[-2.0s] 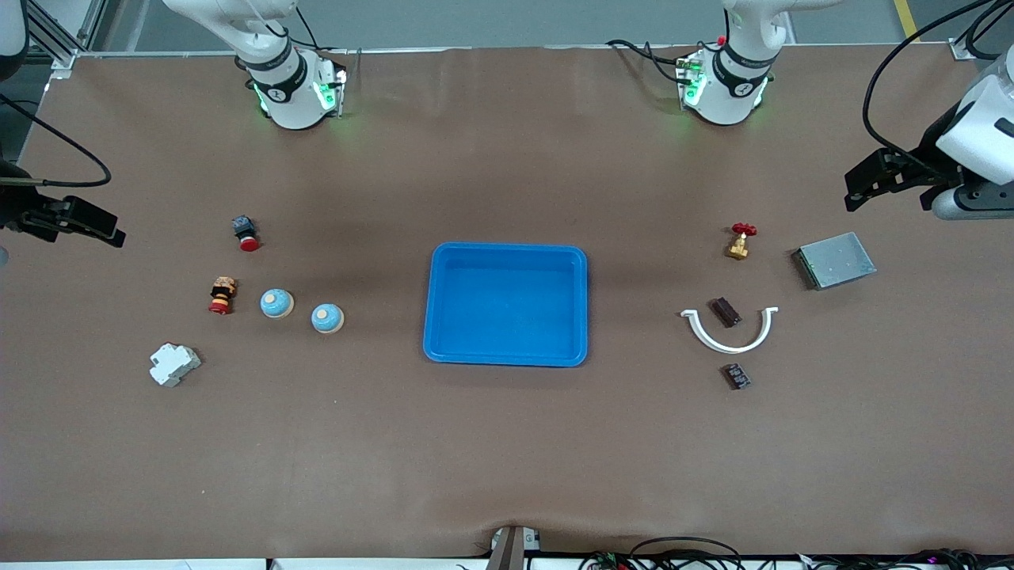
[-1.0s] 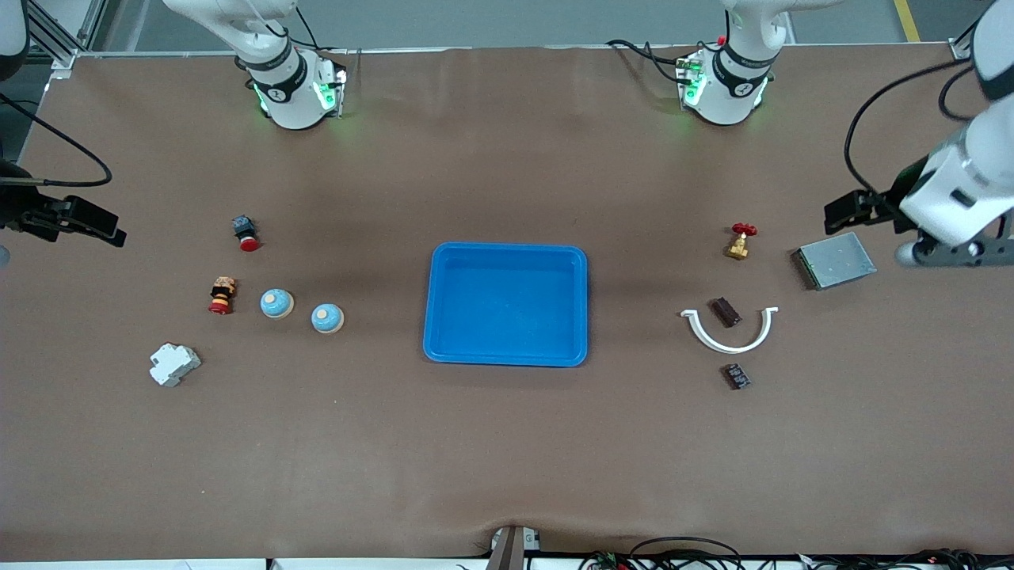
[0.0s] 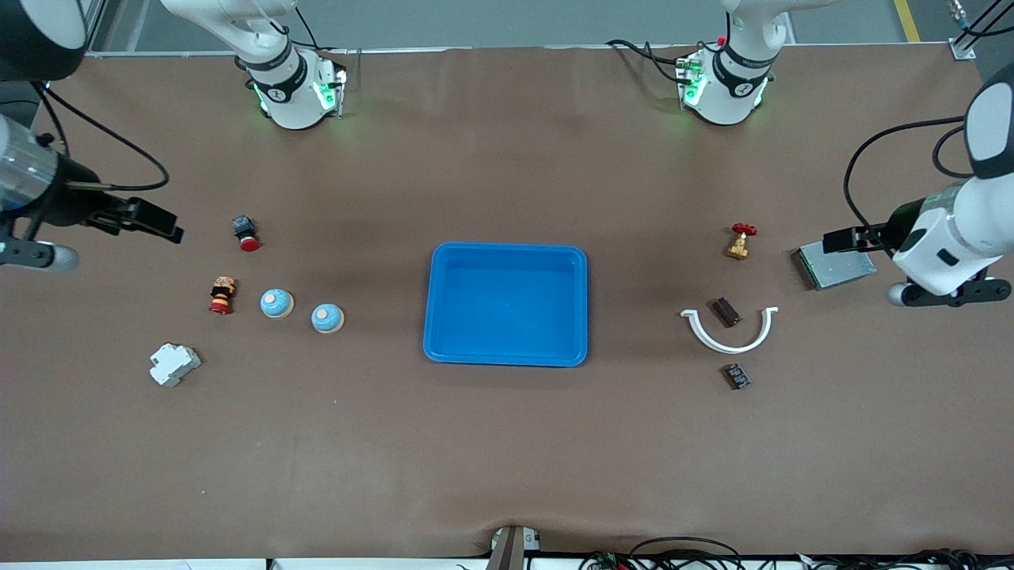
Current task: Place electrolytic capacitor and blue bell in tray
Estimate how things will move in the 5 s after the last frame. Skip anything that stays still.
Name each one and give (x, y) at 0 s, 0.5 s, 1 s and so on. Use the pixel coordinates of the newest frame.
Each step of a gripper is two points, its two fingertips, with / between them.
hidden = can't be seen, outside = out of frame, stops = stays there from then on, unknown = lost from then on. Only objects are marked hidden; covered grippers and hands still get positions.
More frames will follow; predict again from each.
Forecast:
dark brown electrolytic capacitor: (726, 310) (726, 310) (726, 310) (726, 310) (726, 310) (726, 310) (726, 310) (722, 311) (712, 313) (642, 303) (591, 298)
robot's left gripper: (826, 248)/(882, 243) (777, 272)/(824, 260) (735, 300)/(775, 286) (715, 317)/(746, 303) (715, 314)/(737, 305) (718, 313)/(730, 308) (718, 313)/(730, 308) (724, 318)/(735, 313) (709, 314)/(722, 308) (644, 301)/(656, 294) (598, 292)/(608, 283)
robot's right gripper: (126, 230)/(182, 237) (185, 236)/(239, 241) (217, 261)/(268, 266) (241, 279)/(292, 274) (256, 301)/(303, 287) (281, 304)/(324, 290) (292, 317)/(333, 303) (300, 325)/(341, 310) stops

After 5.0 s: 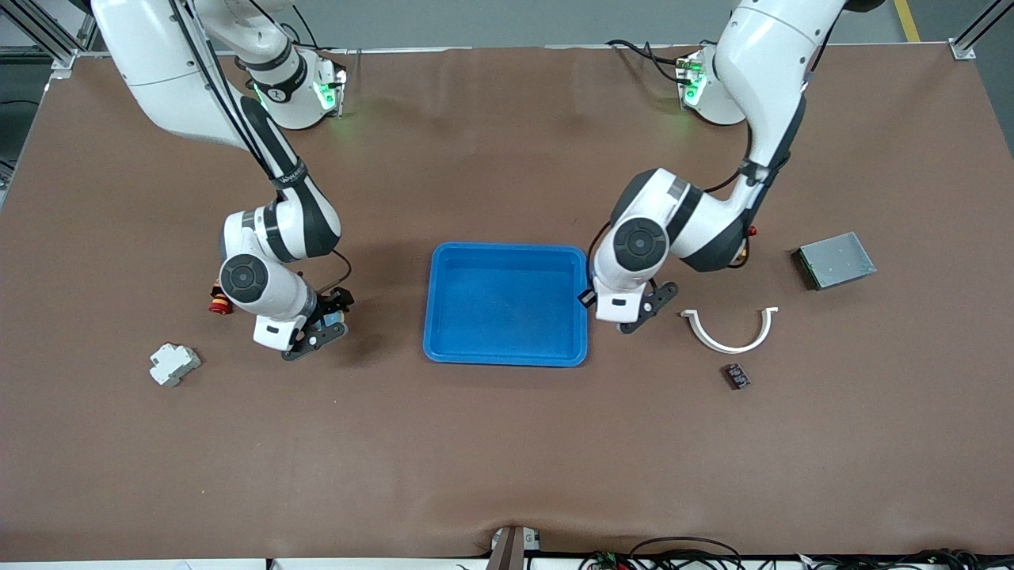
blue bell: (326, 318) (326, 318) (327, 318) (335, 313) (395, 286) (444, 273) (455, 276) (463, 278) stops
dark brown electrolytic capacitor: (589, 298) (567, 296) (545, 295) hidden (558, 285) stops
robot's left gripper: (597, 292)/(607, 283) (555, 287)/(563, 277) (551, 285)/(559, 276) (545, 304)/(570, 275) (609, 331)/(640, 298) (709, 350)/(746, 320) (761, 361)/(799, 336) (765, 374)/(802, 352) (753, 383)/(790, 366) (742, 388)/(774, 372) (738, 385)/(764, 372)
robot's right gripper: (307, 328)/(344, 309) (314, 325)/(339, 312) (314, 325)/(339, 312) (321, 313)/(348, 303) (382, 282)/(411, 281) (432, 263)/(461, 265) (440, 269)/(468, 271) (448, 270)/(476, 273) stops

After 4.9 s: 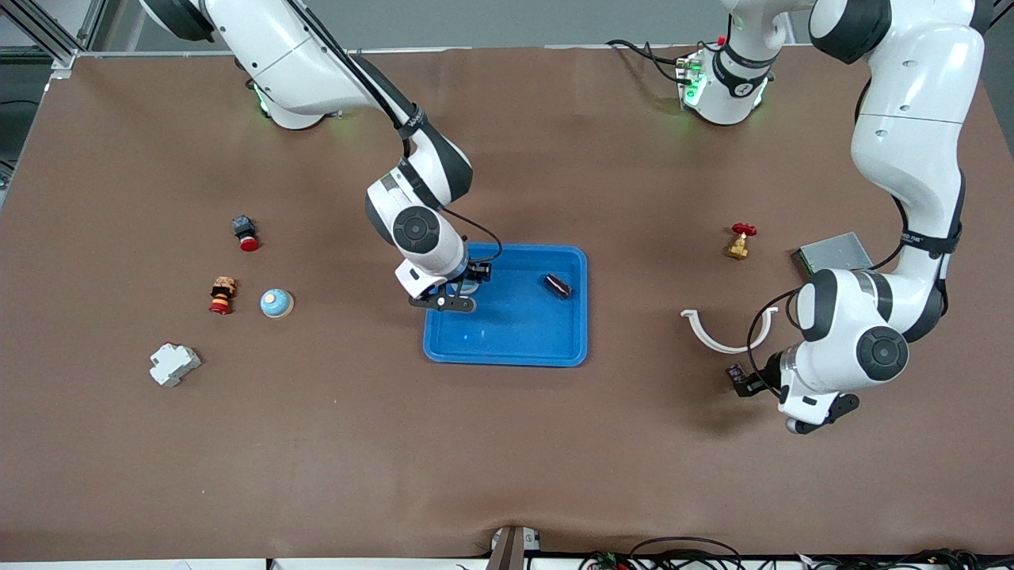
black electrolytic capacitor: (735, 375) (735, 375) (740, 377) (748, 381) (739, 378) (704, 360) (651, 348) (603, 336) (559, 324) stops
robot's left gripper: (739, 386)/(767, 372) (732, 383)/(754, 372) (735, 380)/(748, 374) (745, 388)/(757, 382) (735, 383)/(748, 375) (699, 366)/(712, 357) (649, 352)/(660, 339) (593, 332)/(602, 319) (556, 327)/(564, 314) (556, 321)/(563, 308) (554, 329)/(565, 309)
robot's right gripper: (452, 276)/(479, 278) (453, 277)/(480, 279) (447, 276)/(486, 280) (442, 267)/(483, 270) (382, 262)/(428, 258) (281, 274)/(327, 254) (219, 291)/(261, 265) (227, 299)/(267, 274) (242, 306)/(279, 282) (257, 308)/(291, 284) (260, 309)/(294, 285)

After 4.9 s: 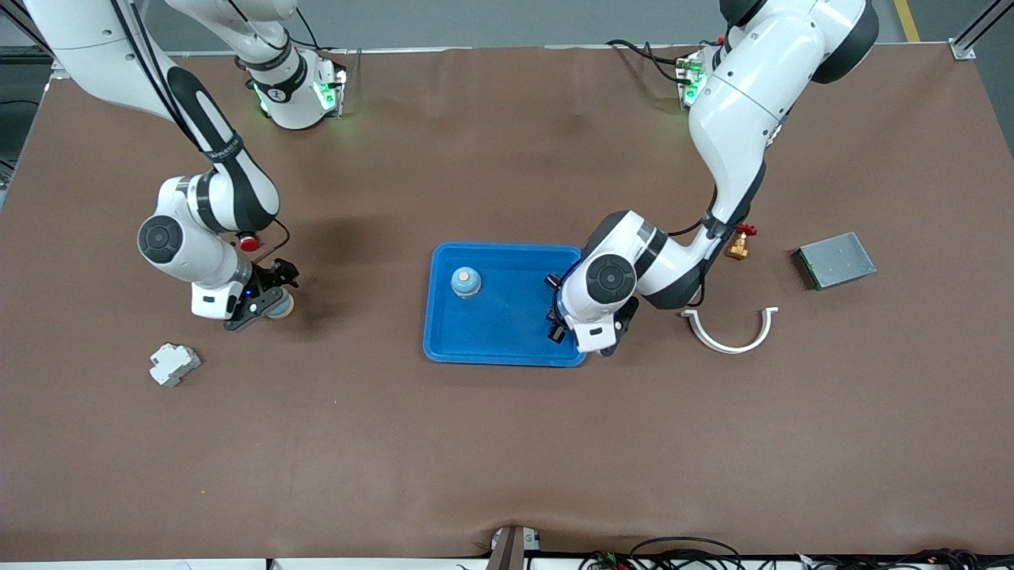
blue bell: (277, 302) (278, 302) (279, 302) (279, 302) (292, 297) (334, 290) (396, 293) (439, 303) (456, 313) (463, 319) (464, 321)
robot's left gripper: (556, 325)/(565, 309) (560, 328)/(583, 290) (660, 309)/(684, 263) (776, 304)/(807, 260) (791, 276)/(836, 241) (811, 274)/(866, 248) (819, 259)/(883, 250) (860, 237)/(920, 228) (840, 208)/(904, 202) (848, 196)/(913, 190) (843, 192)/(909, 187)
robot's right gripper: (259, 309)/(293, 285) (261, 309)/(294, 286) (263, 309)/(286, 292) (263, 310)/(286, 294) (270, 301)/(295, 288) (314, 286)/(344, 281) (385, 281)/(415, 283) (426, 294)/(455, 299) (439, 306)/(467, 311) (452, 309)/(479, 314) (453, 311)/(479, 316)

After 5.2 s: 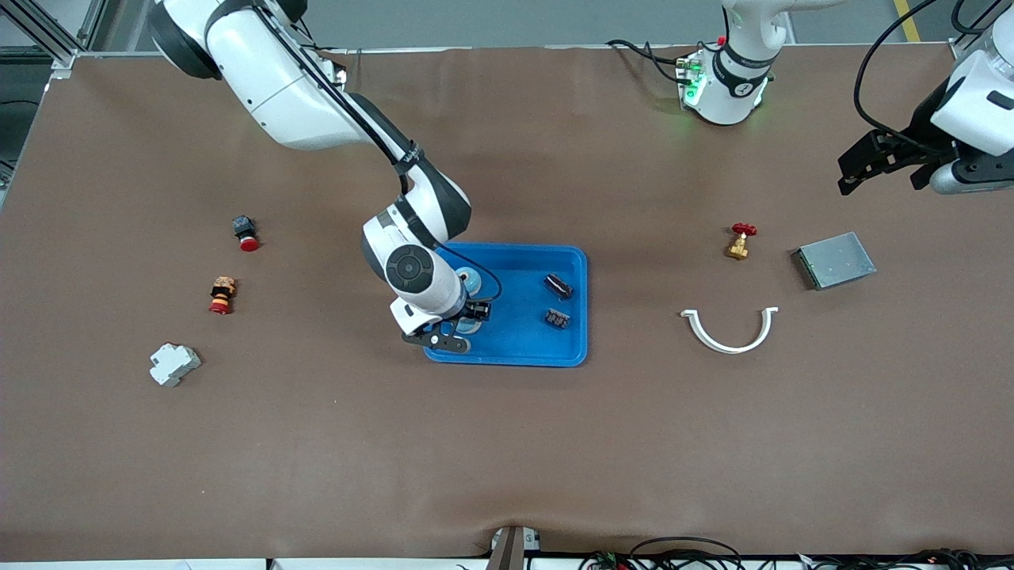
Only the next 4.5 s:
robot's left gripper: (844, 190)/(909, 185) (842, 191)/(907, 186) (853, 192)/(918, 186) (852, 193)/(918, 189) (851, 193)/(918, 190) (852, 194)/(919, 191) (858, 199)/(926, 197) stops
robot's right gripper: (453, 312)/(480, 316) (450, 313)/(481, 318) (438, 304)/(479, 311) (398, 265)/(445, 268) (320, 193)/(372, 192) (248, 189)/(304, 189) (169, 204)/(226, 209) (82, 221)/(140, 222) (52, 219)/(112, 221) (51, 216)/(112, 217)

